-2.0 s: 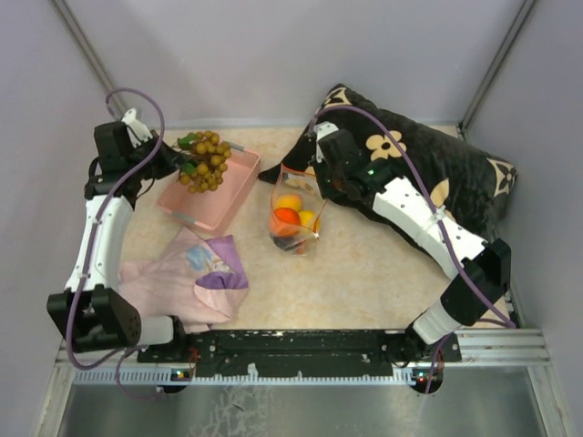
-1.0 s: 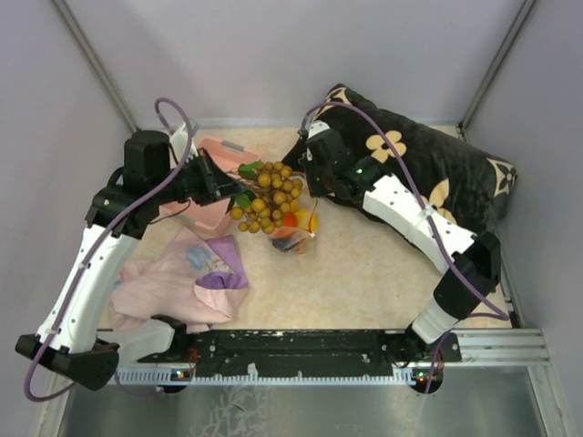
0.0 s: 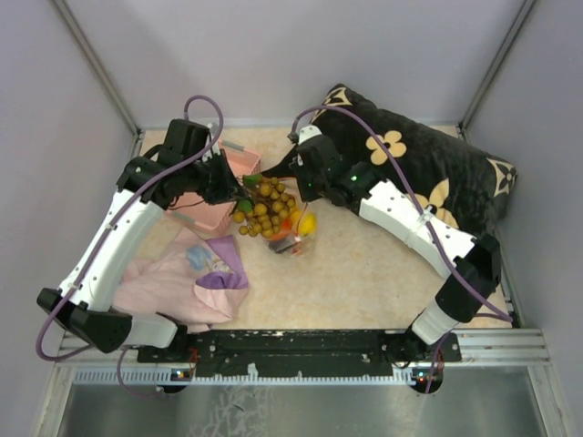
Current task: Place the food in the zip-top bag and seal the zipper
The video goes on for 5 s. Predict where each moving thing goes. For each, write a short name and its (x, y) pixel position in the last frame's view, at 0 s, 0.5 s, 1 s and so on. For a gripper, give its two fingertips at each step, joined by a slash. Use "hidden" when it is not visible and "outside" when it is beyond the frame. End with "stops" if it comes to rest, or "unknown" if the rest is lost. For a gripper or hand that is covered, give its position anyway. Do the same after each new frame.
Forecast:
bunch of yellow-brown longans: (265, 206) (267, 202) (265, 216) (266, 203) (269, 195) (275, 201) (278, 209) stops
clear zip-top bag with orange zipper: (291, 218) (291, 218) (291, 219) (288, 216) (286, 213) (289, 213) (290, 215) (294, 213) (299, 215) (307, 221) (305, 219)
red-orange fruit: (280, 228) (278, 228) (281, 227) (281, 225) (281, 221) (285, 221) (289, 220) (290, 220) (295, 220) (303, 229) (301, 229)
yellow lemon: (303, 223) (303, 223) (304, 224) (304, 225) (306, 226) (309, 227) (312, 218) (314, 222) (322, 226) (331, 232) (329, 232)
robot's left gripper: (247, 196)/(247, 196) (250, 192)/(250, 192) (250, 211)/(250, 211) (251, 192)/(251, 192) (257, 183)/(257, 183) (264, 192)/(264, 192) (271, 200)/(271, 200) (273, 187)/(273, 187) (277, 190)/(278, 190) (268, 201)/(288, 196) (228, 221)/(246, 212)
robot's right gripper: (301, 188)/(301, 188) (298, 190)/(298, 190) (297, 190)/(297, 190) (294, 193)/(294, 193) (288, 193)/(289, 193) (290, 192)/(290, 192) (291, 189)/(291, 189) (285, 193)/(286, 193) (289, 189)/(289, 189) (293, 189)/(293, 189) (293, 188)/(293, 188)

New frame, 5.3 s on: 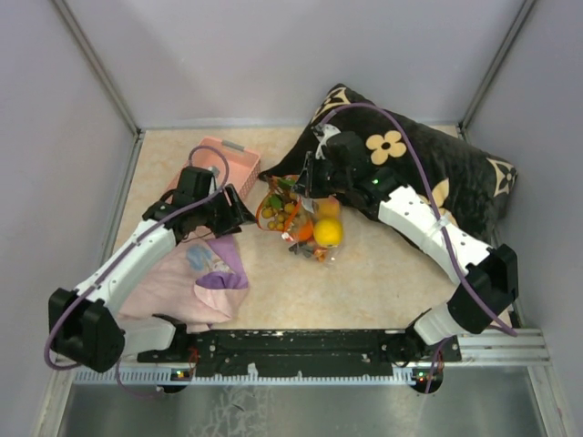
bunch of yellow-brown longans: (280, 204) (283, 195) (289, 190) (301, 198) (302, 199) (303, 200) (302, 207) (300, 214) (299, 215) stops
clear zip-top bag with orange zipper: (303, 218) (290, 206) (282, 199) (293, 209) (294, 209) (294, 209) (293, 214) stops
red-orange fruit: (300, 229) (276, 216) (261, 208) (279, 217) stops
yellow lemon: (328, 232) (298, 223) (281, 219) (308, 230) stops
robot's left gripper: (242, 229)/(256, 220) (262, 221)/(262, 221) (268, 194)/(268, 194) (269, 206)/(269, 206) (271, 199)/(271, 199) (271, 200)/(271, 200) (272, 200)/(272, 200) (272, 194)/(272, 194) (270, 198)/(270, 198) stops
robot's right gripper: (293, 189)/(293, 189) (295, 189)/(295, 189) (316, 188)/(316, 188) (316, 177)/(322, 176) (306, 168)/(312, 167) (313, 179)/(320, 178) (304, 178)/(305, 178) (277, 198)/(277, 198) (271, 209)/(276, 206) (284, 205)/(294, 199) (290, 201)/(295, 199)

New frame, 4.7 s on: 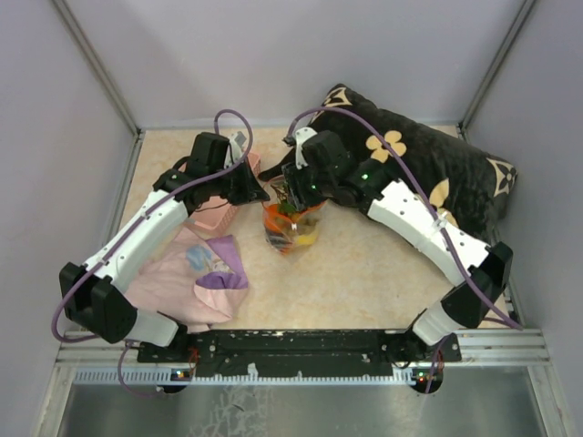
bunch of yellow-brown longans: (297, 213) (294, 211) (290, 209) (288, 206) (286, 203) (286, 203) (285, 204) (284, 208) (286, 213) (290, 216) (291, 216)
red-orange fruit: (277, 219) (275, 219) (274, 219) (275, 220) (275, 221) (275, 223) (275, 224) (277, 230) (282, 237) (287, 242) (287, 242)
robot's left gripper: (269, 198)/(269, 198) (269, 198)/(269, 198) (268, 198)/(268, 198) (267, 200)/(267, 200) (266, 200)/(266, 200) (266, 200)/(266, 200) (265, 200)/(265, 200) (247, 191)/(260, 186) (286, 195)/(295, 210) (276, 161)/(289, 179) (266, 178)/(279, 192)
robot's right gripper: (289, 200)/(301, 194) (278, 188)/(282, 187) (271, 200)/(274, 199) (286, 195)/(295, 193) (298, 243)/(311, 236) (291, 229)/(302, 223) (299, 224)/(300, 223) (307, 224)/(307, 224) (312, 224)/(312, 223) (317, 223)/(317, 222) (318, 221)/(319, 220)

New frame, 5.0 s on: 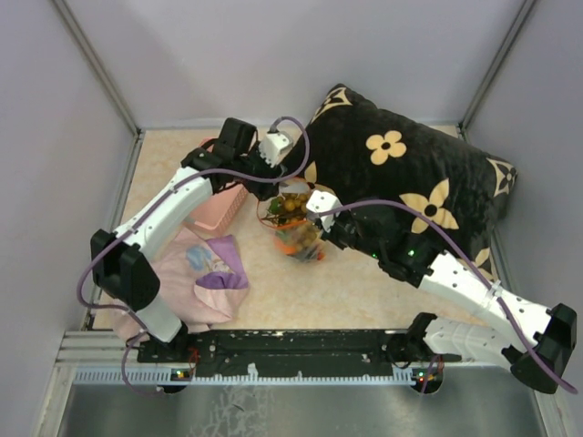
bunch of yellow-brown longans: (291, 216) (284, 219) (283, 225) (288, 228) (287, 229) (288, 231) (288, 233) stops
clear zip-top bag with orange zipper: (291, 220) (286, 222) (282, 228) (286, 229) (287, 232) (288, 234) (288, 235) (288, 236) stops
red-orange fruit: (287, 242) (282, 244) (284, 252) (286, 253) stops
robot's left gripper: (265, 179)/(277, 193) (237, 192)/(242, 195) (230, 183)/(247, 193) (284, 195)/(290, 217) (303, 209)/(302, 231) (309, 219)/(308, 225) (309, 223)/(309, 223) (309, 224)/(309, 224) (310, 221)/(309, 227) (315, 221)/(313, 233) (315, 227)/(314, 231)
robot's right gripper: (319, 221)/(319, 220) (318, 219)/(318, 218) (317, 217)/(317, 216) (314, 218)/(314, 217) (311, 221)/(312, 220) (310, 222)/(310, 221) (312, 225)/(314, 218) (314, 232)/(317, 225) (315, 228)/(315, 228) stops

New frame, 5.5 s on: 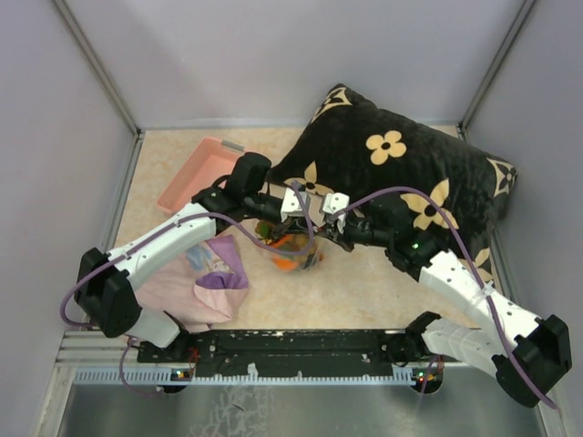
robot's left gripper: (317, 233)/(317, 233) (313, 230)/(313, 230) (311, 229)/(311, 229) (311, 229)/(311, 229) (308, 225)/(308, 225) (289, 223)/(289, 223) (292, 226)/(292, 226) (295, 227)/(295, 227) (297, 220)/(297, 220) (288, 226)/(288, 226) (290, 230)/(290, 230)
robot's right gripper: (316, 231)/(316, 230) (319, 231)/(319, 231) (318, 229)/(320, 221) (313, 228)/(314, 226) (325, 220)/(325, 220) (335, 225)/(337, 219) (305, 230)/(307, 217) (299, 222)/(300, 222) (319, 210)/(319, 210) (340, 209)/(340, 208) (314, 220)/(318, 204)

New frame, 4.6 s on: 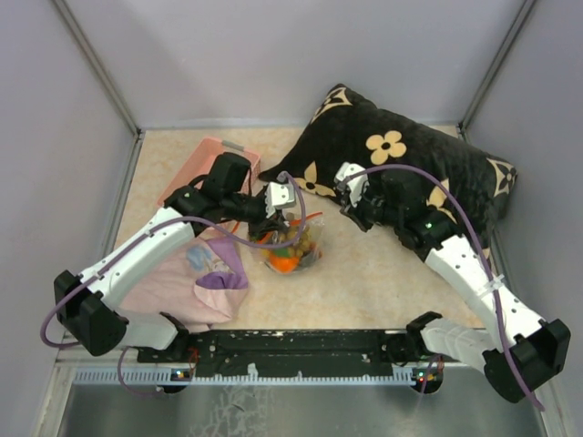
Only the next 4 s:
robot's left gripper: (288, 227)/(288, 227) (291, 231)/(291, 231) (294, 233)/(294, 233) (290, 224)/(291, 239) (275, 217)/(283, 248) (271, 219)/(281, 249) (273, 229)/(275, 233) (271, 215)/(280, 233) (288, 212)/(293, 232)
robot's right gripper: (341, 209)/(341, 209) (311, 221)/(314, 204) (302, 231)/(303, 218) (301, 224)/(302, 224) stops

